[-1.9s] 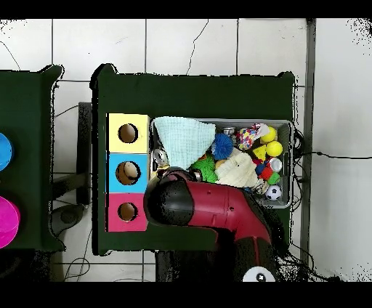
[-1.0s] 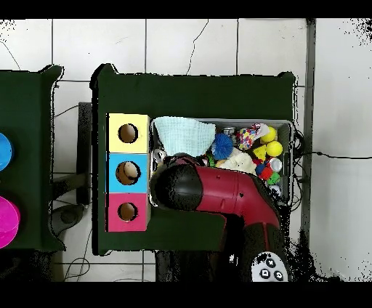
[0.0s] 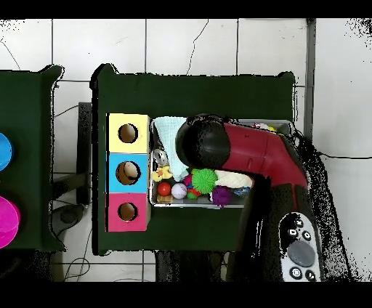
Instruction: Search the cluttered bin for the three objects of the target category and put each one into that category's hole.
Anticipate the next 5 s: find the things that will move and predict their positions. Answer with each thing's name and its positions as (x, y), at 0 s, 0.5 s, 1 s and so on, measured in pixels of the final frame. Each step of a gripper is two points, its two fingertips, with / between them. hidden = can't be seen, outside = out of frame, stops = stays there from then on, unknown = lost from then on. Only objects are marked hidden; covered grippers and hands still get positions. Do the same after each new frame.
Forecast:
gripper: (202, 123)/(215, 123) (227, 109)/(240, 109) (248, 96)/(262, 97) (251, 91)/(264, 93) (244, 94)/(257, 95) (242, 96)/(254, 97) (242, 101)/(254, 102) (246, 113)/(257, 114) (249, 118)/(261, 118) (250, 121)/(262, 122) (246, 132)/(257, 132)

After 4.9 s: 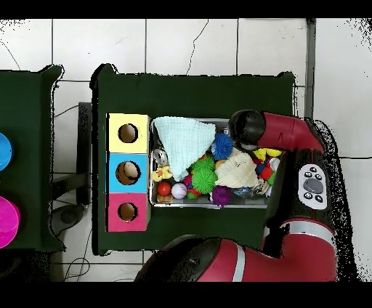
colorful polka-dot wrapper: hidden hidden hidden (251, 133) (248, 130) (243, 123) (237, 118) (218, 117) (198, 116) (174, 119) (154, 122)
gripper: (246, 132)/(257, 132) (244, 139)/(255, 139) (252, 127)/(254, 127) (252, 126)/(252, 126) (246, 127)/(246, 127) (242, 116)/(242, 116) (234, 113)/(234, 113) (214, 111)/(214, 111) (193, 110)/(193, 110) (166, 113)/(166, 113) (146, 117)/(146, 117)

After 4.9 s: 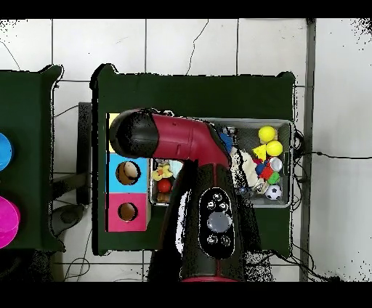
colorful polka-dot wrapper: (158, 121) (144, 123) hidden (135, 127) (131, 128) (125, 131) (124, 131) hidden hidden hidden (128, 129)
gripper: (154, 116)/(154, 116) (139, 117)/(139, 117) (135, 119)/(135, 119) (137, 127)/(137, 127) (139, 129)/(139, 129) (137, 126)/(137, 126) stops

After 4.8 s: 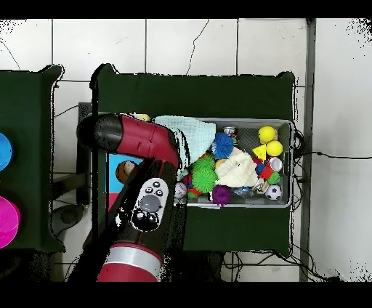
gripper: (135, 126)/(135, 126) (135, 127)/(135, 127) (136, 131)/(136, 131) (137, 136)/(137, 136) (138, 127)/(138, 127) (138, 126)/(138, 126) (138, 127)/(138, 127) (140, 129)/(140, 129) (137, 128)/(137, 128) (134, 129)/(136, 130) (127, 130)/(136, 134)

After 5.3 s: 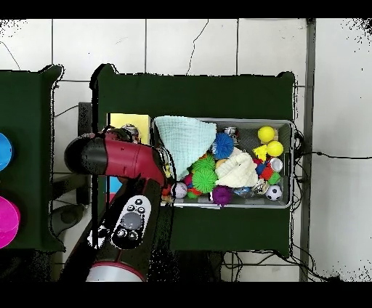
gripper: (126, 131)/(136, 135) (125, 132)/(135, 136) (125, 132)/(135, 136) (125, 133)/(135, 136) (125, 132)/(135, 136) (131, 134)/(136, 136) (137, 136)/(137, 136) (136, 136)/(136, 136) (142, 134)/(142, 134) (161, 122)/(161, 122) (169, 124)/(169, 124)

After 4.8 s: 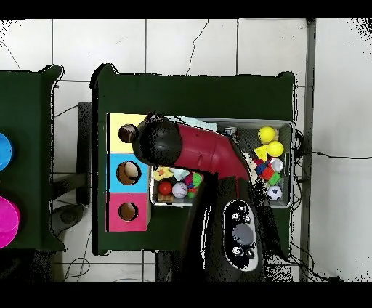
light blue cloth: (183, 143) (183, 143) (183, 143) (183, 143) (183, 143) (183, 143) (183, 143) (182, 144) (182, 144) (193, 138) (217, 127)
gripper: (167, 124)/(167, 124) (179, 125)/(179, 125) (199, 131)/(199, 131) (210, 134)/(210, 134) (208, 126)/(208, 126) (196, 120)/(207, 126) (191, 129)/(201, 134) (186, 138)/(195, 142) (193, 139)/(193, 139) (200, 137)/(200, 137) (225, 128)/(225, 128)

